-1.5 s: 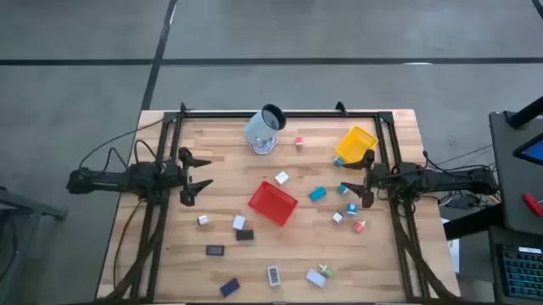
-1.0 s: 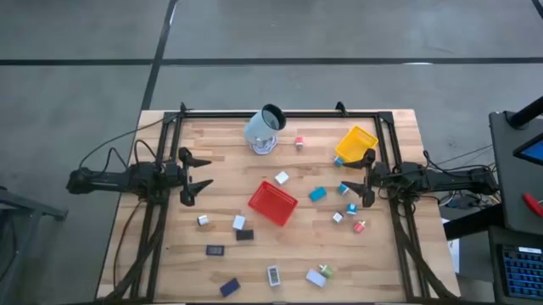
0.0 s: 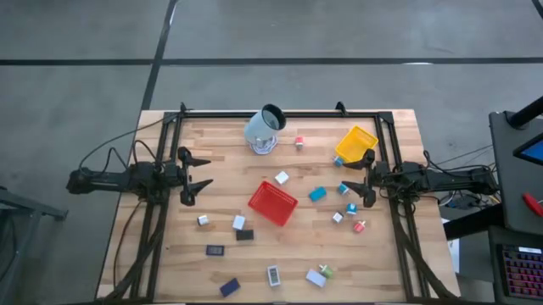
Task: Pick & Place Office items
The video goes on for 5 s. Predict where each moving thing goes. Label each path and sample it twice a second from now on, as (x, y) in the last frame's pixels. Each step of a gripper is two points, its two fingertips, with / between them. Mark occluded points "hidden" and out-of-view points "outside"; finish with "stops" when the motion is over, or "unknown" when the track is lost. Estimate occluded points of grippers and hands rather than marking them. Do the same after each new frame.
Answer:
robot's right gripper: (342, 182)/(342, 166) (342, 177)/(343, 162) (338, 180)/(340, 166) (334, 181)/(335, 166) (333, 181)/(335, 167) (333, 180)/(335, 167) (333, 182)/(334, 169) (332, 183)/(333, 170) (331, 184)/(332, 170) (330, 186)/(331, 172) (319, 191)/(320, 177)

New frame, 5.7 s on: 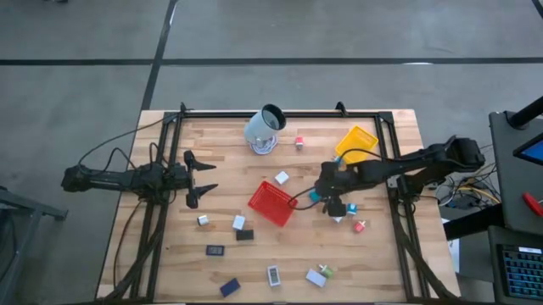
teal rectangular block: (317, 194) (317, 194) (317, 194) (317, 194) hidden hidden hidden hidden (304, 182) (299, 176) (289, 172)
robot's right gripper: (320, 201)/(318, 188) (323, 201)/(321, 188) (321, 200)/(318, 187) (320, 200)/(317, 188) (318, 202)/(315, 190) (317, 200)/(315, 193) (317, 201)/(315, 194) (310, 200)/(309, 193) (304, 191)/(304, 184) (298, 181)/(298, 174) (286, 175)/(286, 167)

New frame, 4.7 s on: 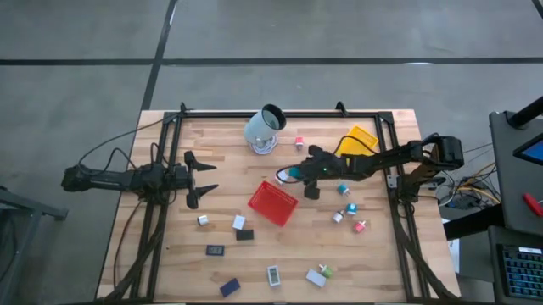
teal rectangular block: (295, 172) (285, 172) (282, 177) (279, 183) (276, 186) (270, 188) (266, 192) (271, 195) (276, 199) (278, 201) (276, 204)
robot's right gripper: (293, 176)/(294, 169) (284, 178)/(284, 170) (282, 186)/(281, 178) (277, 189)/(276, 181) (276, 190)/(276, 182) (266, 194)/(265, 186) (265, 197)/(264, 190) (270, 201)/(268, 194) (275, 204)/(274, 197) stops

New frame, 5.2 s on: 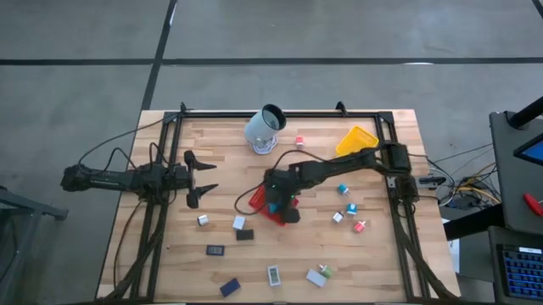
robot's left gripper: (217, 167)/(219, 184) (217, 167)/(219, 185) (217, 167)/(219, 185) (217, 167)/(219, 185) (217, 168)/(219, 185) (218, 168)/(219, 186) (219, 171)/(220, 188) (220, 173)/(222, 189) (219, 180)/(218, 197) (216, 193)/(216, 209) (209, 202)/(209, 217)
robot's right gripper: (275, 212)/(273, 205) (273, 214)/(271, 207) (272, 215)/(269, 204) (269, 213)/(267, 201) (262, 207)/(259, 195) (249, 214)/(244, 200) (261, 205)/(258, 190) (279, 203)/(278, 187) (285, 206)/(284, 190) (299, 203)/(298, 188) (300, 203)/(300, 188)

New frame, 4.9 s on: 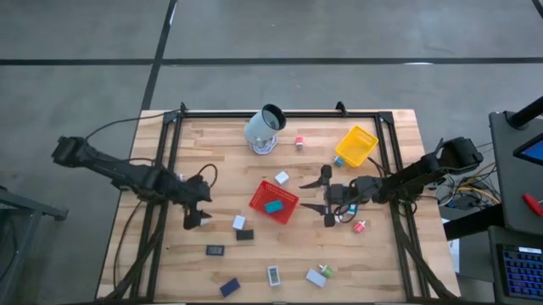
small white cube charger: (203, 220) hidden hidden hidden hidden hidden hidden hidden hidden (239, 209) (248, 201)
robot's left gripper: (211, 201)/(211, 216) (204, 211)/(205, 226) (204, 211)/(207, 227) (203, 212)/(206, 228) (201, 212)/(205, 227) (199, 211)/(204, 226) (202, 214)/(204, 222) (204, 216)/(205, 222) (221, 213)/(221, 220) (242, 206)/(243, 213) (252, 197)/(252, 206)
robot's right gripper: (300, 203)/(300, 188) (301, 205)/(301, 190) (301, 205)/(301, 190) (301, 205)/(301, 191) (301, 206)/(301, 191) (301, 206)/(301, 191) (301, 205)/(301, 191) (301, 205)/(301, 191) (301, 205)/(301, 191) (301, 206)/(301, 192) (285, 209)/(284, 195)

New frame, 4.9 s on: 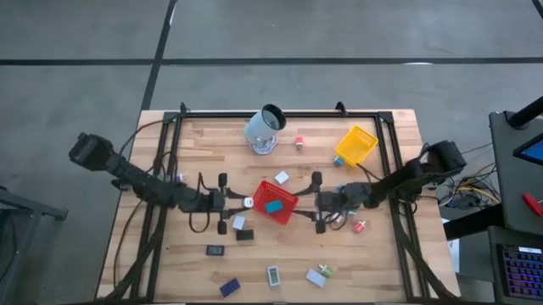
small white cube charger: (248, 202) (251, 196) (255, 196) (263, 197) stops
robot's left gripper: (251, 199)/(251, 207) (254, 193)/(254, 201) (258, 193)/(258, 201) (267, 193)/(266, 202) (267, 193)/(266, 201) (267, 193)/(267, 202) (267, 192)/(267, 201) (267, 193)/(267, 202) (267, 193)/(266, 202) (265, 191)/(264, 207) (261, 194)/(258, 214)
robot's right gripper: (290, 210)/(289, 196) (273, 207)/(272, 193) (264, 204)/(262, 190) (264, 203)/(262, 189) (263, 203)/(262, 189) (263, 201)/(262, 189) (261, 198)/(261, 190) (260, 201)/(260, 193) (260, 201)/(260, 194) (260, 201)/(260, 194) (260, 195)/(260, 187)

